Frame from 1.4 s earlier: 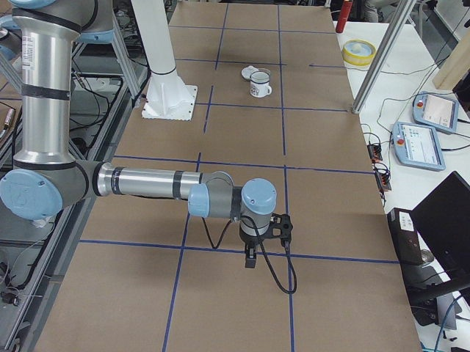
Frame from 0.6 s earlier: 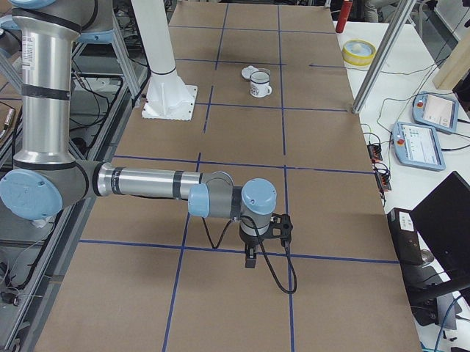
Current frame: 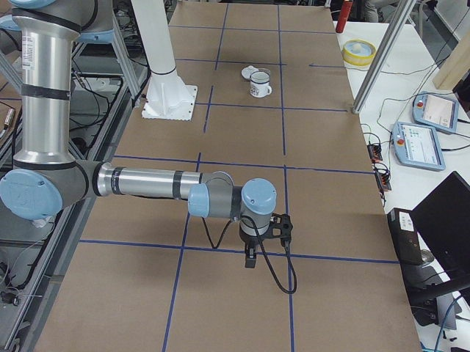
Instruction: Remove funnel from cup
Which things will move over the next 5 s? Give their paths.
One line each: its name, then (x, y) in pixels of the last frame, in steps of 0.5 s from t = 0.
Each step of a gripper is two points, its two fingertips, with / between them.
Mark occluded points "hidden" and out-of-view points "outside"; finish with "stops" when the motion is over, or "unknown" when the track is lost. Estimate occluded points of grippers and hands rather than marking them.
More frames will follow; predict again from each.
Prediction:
clear funnel: (261, 76) (261, 76) (261, 76) (261, 76) (261, 76) (261, 76) (261, 75) (261, 74) (261, 72) (276, 61) (290, 49)
robot's left gripper: outside outside (293, 9)/(293, 14) (281, 44)/(284, 49) (268, 69)/(274, 77) (262, 78)/(267, 86) (262, 81)/(265, 85) (263, 82)/(263, 83) (263, 78)/(263, 78) (267, 56)/(268, 57) (293, 40)/(294, 40)

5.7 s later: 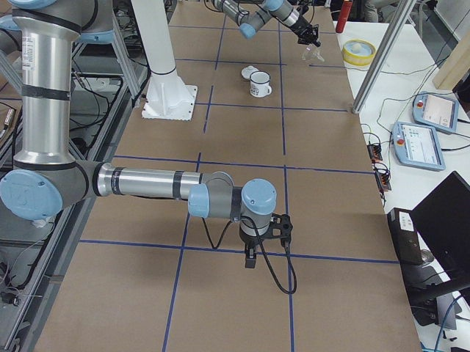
clear funnel: (312, 54) (310, 59) (307, 64) (305, 69) stops
robot's left gripper: (317, 51)/(317, 51) (312, 59)/(312, 59) (309, 62)/(310, 62) (308, 64)/(309, 64) (303, 64)/(312, 60) (290, 52)/(297, 52) (270, 41)/(270, 47) (260, 52)/(259, 60) (255, 62)/(254, 70) (254, 64)/(252, 72) (252, 66)/(251, 74)

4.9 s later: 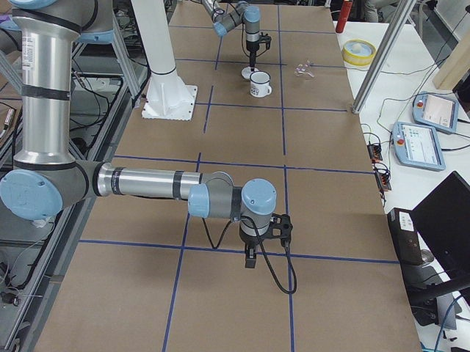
white cup lid: (250, 73) (250, 73) (250, 73) (250, 73) (250, 73) (250, 73) (251, 72) (256, 70) (260, 68) stops
robot's left gripper: (252, 65)/(251, 74) (252, 66)/(251, 74) (251, 66)/(250, 74) (250, 67)/(249, 75) (250, 67)/(249, 75) (250, 68)/(249, 74) (250, 68)/(250, 72) (253, 54)/(253, 58) (260, 58)/(260, 62) (262, 67)/(263, 71) (261, 70)/(261, 74)

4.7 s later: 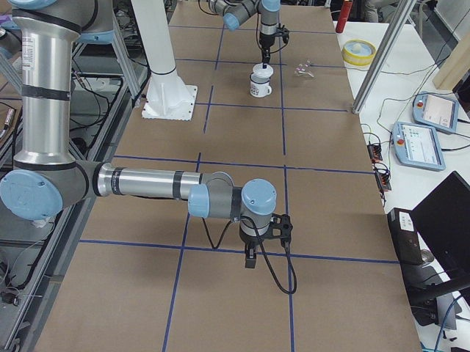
robot's left gripper: (262, 68)/(263, 72) (259, 71)/(260, 75) (258, 72)/(258, 75) (257, 72)/(258, 76) (257, 66)/(258, 76) (261, 54)/(262, 62) (280, 23)/(279, 31) outside outside outside outside

